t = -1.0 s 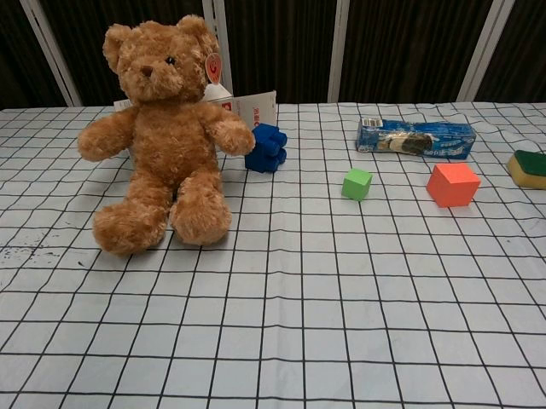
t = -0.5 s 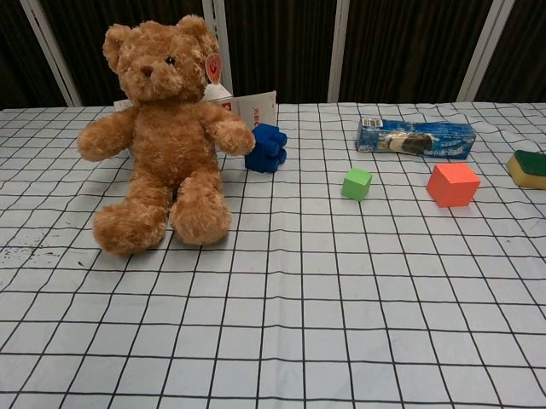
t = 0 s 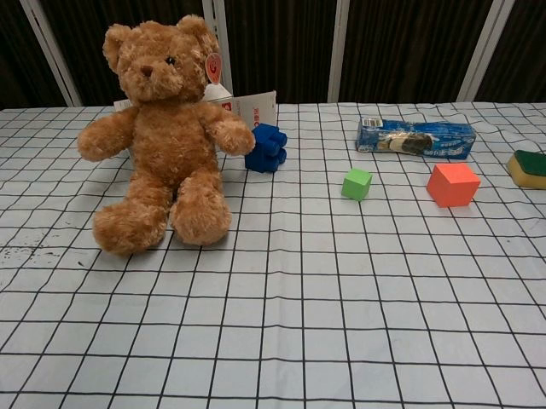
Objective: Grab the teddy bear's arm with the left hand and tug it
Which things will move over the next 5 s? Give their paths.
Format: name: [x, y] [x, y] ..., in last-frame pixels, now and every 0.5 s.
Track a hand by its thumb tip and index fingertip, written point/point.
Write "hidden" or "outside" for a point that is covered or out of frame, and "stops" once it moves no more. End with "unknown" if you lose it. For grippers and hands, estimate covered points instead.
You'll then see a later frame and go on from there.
left robot hand: outside outside [24, 153]/[20, 119] [72, 158]/[56, 127] [100, 156]/[82, 131] [116, 149]/[97, 127] [113, 139]/[99, 121] [105, 133]/[92, 116] [105, 119]/[91, 101] [92, 147]/[83, 130] [89, 137]/[79, 120]

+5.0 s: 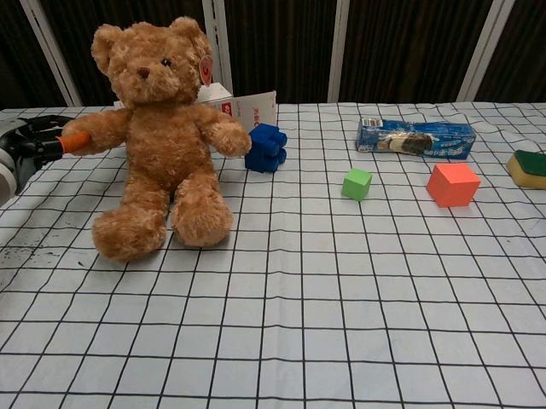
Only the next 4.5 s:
left robot hand: [89, 137]/[79, 120] [87, 149]/[79, 132] [85, 140]/[77, 122] [84, 151]/[78, 132] [82, 151]/[76, 132] [93, 139]/[86, 120] [93, 146]/[88, 126] [92, 148]/[86, 124] [59, 151]/[38, 100] outside

